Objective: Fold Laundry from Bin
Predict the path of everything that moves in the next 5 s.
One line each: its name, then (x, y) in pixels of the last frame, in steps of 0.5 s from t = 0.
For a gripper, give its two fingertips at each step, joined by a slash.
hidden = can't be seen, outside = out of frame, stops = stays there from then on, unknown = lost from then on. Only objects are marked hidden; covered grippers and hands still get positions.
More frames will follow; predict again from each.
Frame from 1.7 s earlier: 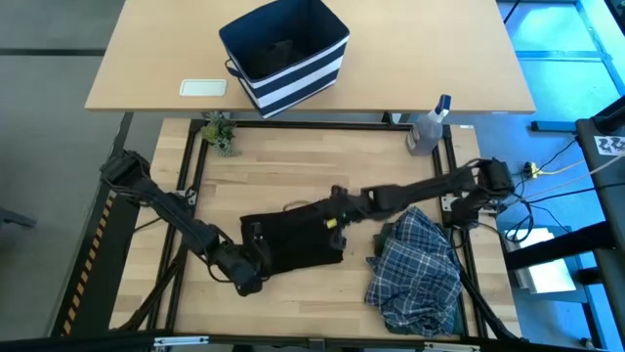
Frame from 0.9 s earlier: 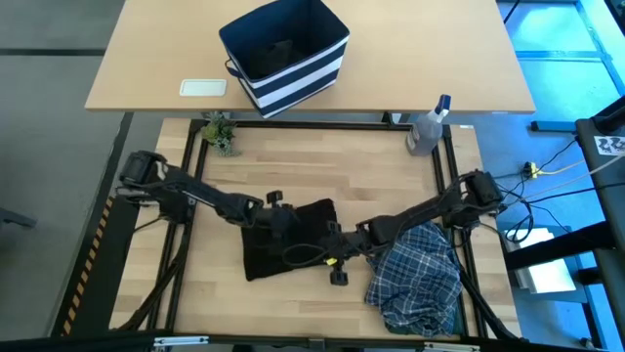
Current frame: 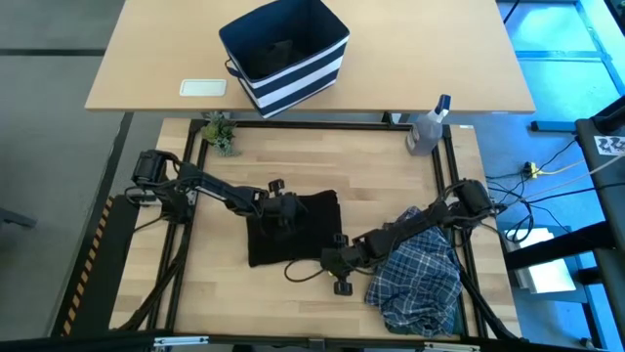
robot's left gripper: (296, 208)/(296, 211) (293, 205)/(294, 209) (291, 238)/(291, 242) (288, 246)/(288, 250) (279, 220)/(280, 224) (275, 205)/(276, 208) (270, 205)/(271, 208) (275, 206)/(276, 210) (273, 246)/(273, 247) (285, 264)/(284, 266) (285, 254)/(281, 268)
robot's right gripper: (328, 273)/(328, 273) (324, 269)/(324, 269) (314, 245)/(314, 245) (317, 243)/(317, 243) (313, 237)/(313, 237) (316, 200)/(316, 200) (321, 200)/(321, 200) (319, 203)/(319, 203) (327, 231)/(327, 231) (326, 222)/(326, 222) (326, 215)/(326, 215)

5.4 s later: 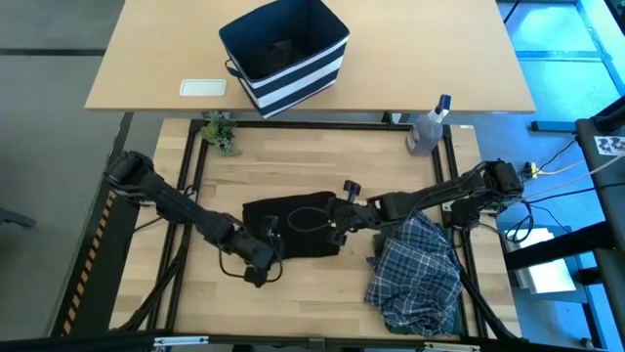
folded black garment: (291, 227) (291, 227) (294, 219) (294, 218) (297, 212) (297, 211) (297, 212) (297, 214) (298, 216) (296, 216) (292, 218)
robot's left gripper: (284, 245)/(281, 260) (286, 249)/(283, 264) (293, 237)/(293, 251) (291, 240)/(290, 254) (295, 235)/(295, 241) (294, 234)/(294, 235) (296, 234)/(296, 235) (295, 234)/(295, 235) (300, 237)/(300, 238) (297, 238)/(297, 241) (283, 241)/(282, 256)
robot's right gripper: (325, 209)/(325, 209) (325, 208)/(325, 208) (325, 208)/(325, 208) (325, 208)/(325, 208) (324, 211)/(324, 211) (324, 229)/(324, 229) (321, 265)/(320, 248) (317, 249)/(320, 225) (319, 226)/(324, 206) (318, 225)/(318, 223) (311, 229)/(311, 226)

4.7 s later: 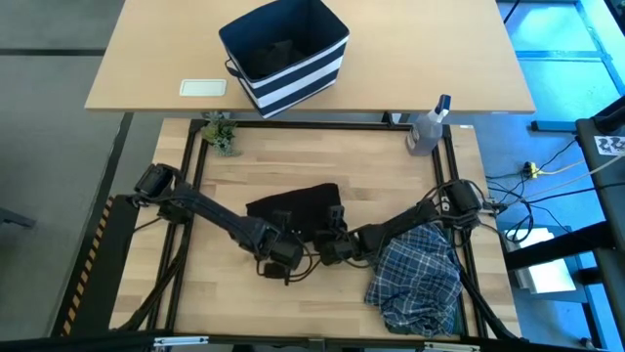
folded black garment: (295, 216) (291, 219) (287, 221) (285, 221) (289, 218) (297, 219) (313, 225) (334, 231) (354, 251) (365, 252) (355, 271)
robot's left gripper: (291, 239)/(290, 248) (281, 243)/(281, 259) (273, 242)/(276, 257) (277, 249)/(281, 263) (262, 229)/(268, 241) (265, 231)/(265, 232) (284, 223)/(284, 224) (307, 208)/(306, 210) (334, 215)/(333, 217) (348, 216)/(348, 217) (347, 227)/(346, 229)
robot's right gripper: (317, 226)/(317, 224) (308, 229)/(309, 227) (307, 228)/(307, 225) (306, 228)/(307, 226) (306, 230)/(307, 228) (310, 230)/(310, 227) (330, 234)/(330, 231) (351, 251)/(351, 247) (366, 286)/(366, 282) (373, 290)/(373, 287) (362, 306)/(362, 303)

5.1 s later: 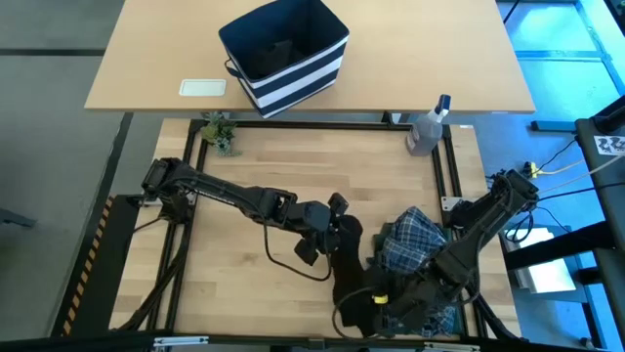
folded black garment: (353, 275) (360, 272) (371, 273) (379, 279) (384, 275) (393, 290) (420, 297) (430, 306) (444, 315) (450, 317) (430, 310)
robot's left gripper: (348, 228)/(347, 229) (352, 233)/(351, 234) (354, 231)/(351, 235) (356, 213)/(350, 227) (338, 205)/(333, 218) (307, 186)/(304, 201) (302, 184)/(301, 199) (303, 182)/(302, 197) (302, 175)/(302, 190) stops
robot's right gripper: (358, 307)/(358, 303) (352, 314)/(352, 311) (374, 304)/(375, 302) (397, 293)/(399, 291) (392, 280)/(394, 278) (407, 311)/(407, 308) (440, 312)/(441, 309) (443, 315)/(444, 312) (465, 329)/(466, 326) (459, 323)/(460, 319) (442, 306)/(443, 302)

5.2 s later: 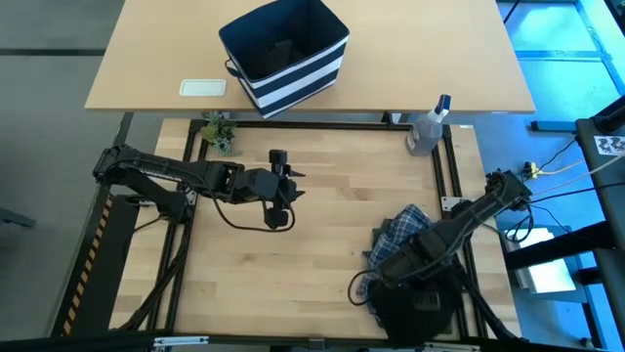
folded black garment: (417, 306) (395, 288) (381, 277) (379, 270) (380, 252) (381, 232) (381, 215) (376, 212) (389, 187) (383, 199) (390, 193)
blue plaid garment: (408, 269) (396, 254) (388, 246) stops
folded dark green garment: (413, 274) (400, 263) (393, 256) stops
robot's right gripper: (423, 287)/(423, 283) (406, 263)/(405, 260) (406, 258)/(405, 255) (405, 245)/(404, 242) (414, 257)/(413, 254) (403, 215)/(403, 211) (405, 210)/(406, 207) (397, 213)/(398, 210) (409, 197)/(410, 194) (394, 200)/(394, 197) (396, 194)/(397, 192)

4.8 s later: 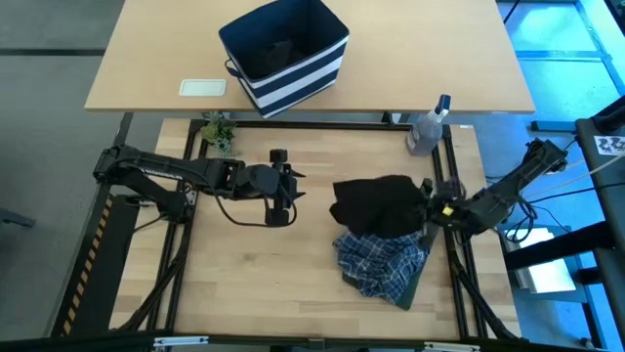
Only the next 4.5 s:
folded black garment: (380, 206) (400, 189) (405, 207) (404, 237) (406, 259) (399, 265) (397, 268) (395, 272) (391, 271) (387, 268)
robot's right gripper: (388, 204)/(388, 202) (414, 181)/(415, 180) (418, 194)/(418, 192) (426, 256)/(424, 253) (424, 257)/(422, 254) (406, 282)/(404, 279) (416, 282)/(415, 280) (411, 273)/(410, 271) (395, 261)/(395, 258) (399, 250)/(399, 247)

